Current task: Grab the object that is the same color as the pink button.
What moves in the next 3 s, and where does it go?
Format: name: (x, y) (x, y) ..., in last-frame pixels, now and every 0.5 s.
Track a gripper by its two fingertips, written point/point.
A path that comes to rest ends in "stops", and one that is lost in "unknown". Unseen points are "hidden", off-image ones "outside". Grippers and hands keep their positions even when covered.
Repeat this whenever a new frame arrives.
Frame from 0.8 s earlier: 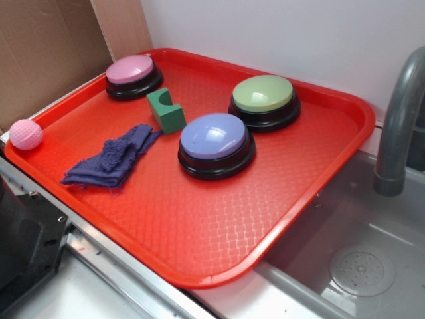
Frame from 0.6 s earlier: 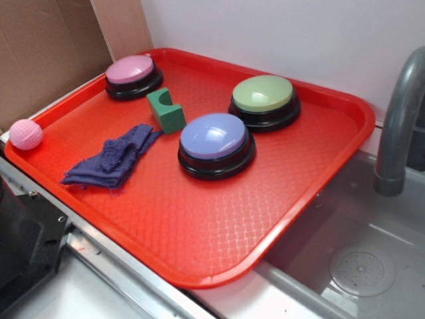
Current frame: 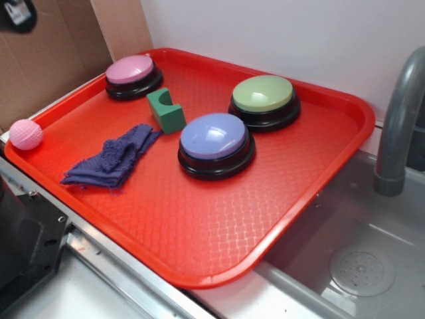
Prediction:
robot's right gripper: outside/(25, 26) outside/(12, 77) outside/(6, 111) outside/(29, 121) (2, 121)/(50, 122) (15, 123)/(44, 124) (20, 130)/(41, 130)

